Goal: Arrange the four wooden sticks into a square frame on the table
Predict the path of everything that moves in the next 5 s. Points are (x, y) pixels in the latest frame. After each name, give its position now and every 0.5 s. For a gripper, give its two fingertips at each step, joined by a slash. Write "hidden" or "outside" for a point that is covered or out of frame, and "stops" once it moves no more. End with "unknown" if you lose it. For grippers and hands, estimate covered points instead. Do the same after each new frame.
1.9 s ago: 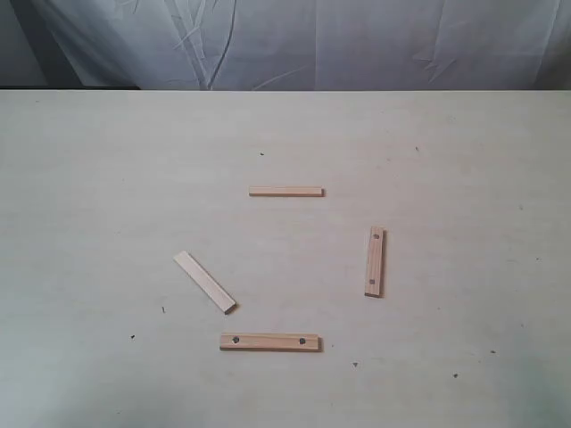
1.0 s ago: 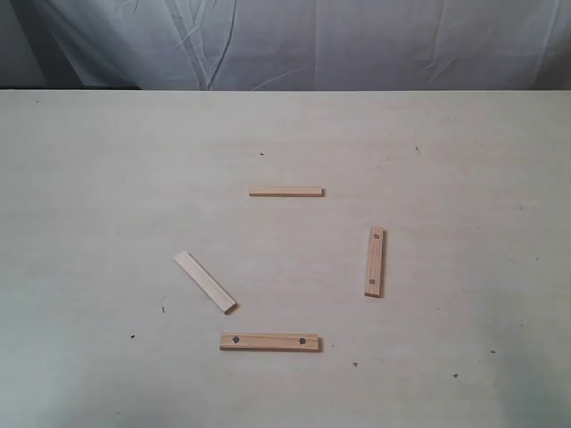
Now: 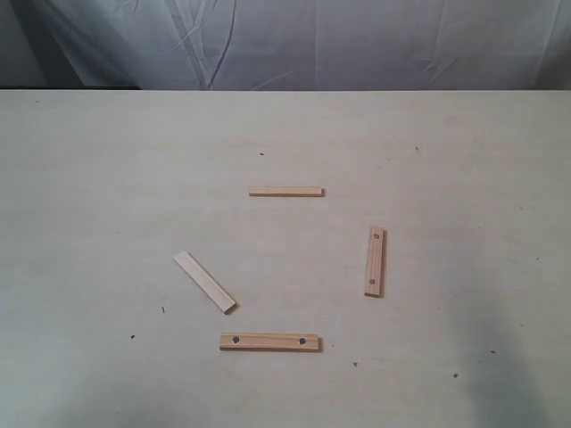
wooden stick with two dots: (375, 261) (375, 261) (375, 261) (375, 261) (377, 261) (341, 213) (319, 199) (312, 198) (311, 206) stops
robot's right gripper: outside (557, 164)/(557, 164) (387, 222)/(391, 223) (362, 253)/(392, 259) (362, 267)/(381, 270) (332, 190)/(350, 192) (310, 208)/(325, 208) (303, 199)/(319, 200) (296, 197)/(328, 199) (283, 197)/(301, 194) (191, 277)/(230, 256)

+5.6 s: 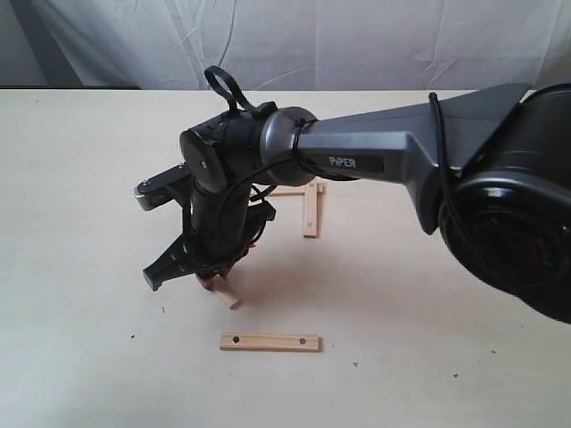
plain wooden stick: (210, 278) (237, 239) (265, 200) (265, 205) stops
robot's left gripper: outside outside outside outside outside outside outside outside (113, 228)/(114, 228) (261, 301)/(261, 302) (283, 315)/(280, 347)
robot's right gripper: (199, 288)/(214, 279) (232, 205)/(249, 204) (256, 199)/(271, 199) (256, 211)/(273, 211) (230, 198)/(253, 196) (286, 173)/(287, 173) (384, 171)/(385, 171) (448, 169)/(449, 169) (434, 164)/(434, 164) (468, 150)/(468, 150) (455, 147)/(455, 147)

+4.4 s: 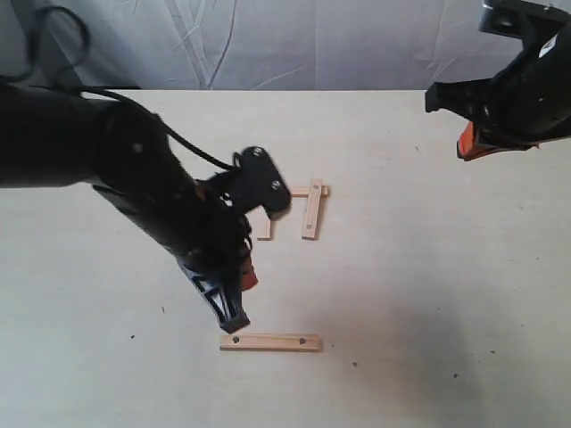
wooden stick with two dots: (269, 342) (269, 342) (269, 342) (268, 322) (281, 252) (289, 214) (288, 220) (287, 226) stops
robot's left gripper: (248, 283)/(248, 283) (278, 323)/(276, 346) (283, 316)/(280, 351) (277, 334)/(275, 355) (297, 211)/(294, 229) (293, 221)/(290, 237) (295, 213)/(289, 243) (160, 110)/(161, 111) outside outside outside
robot's right gripper: (461, 152)/(461, 152) (457, 147)/(457, 147) (454, 146)/(454, 147) (453, 146)/(454, 147) (450, 146)/(451, 146) (449, 147)/(449, 147) (446, 146)/(446, 146) (440, 155)/(441, 155) (524, 161)/(524, 161) outside outside

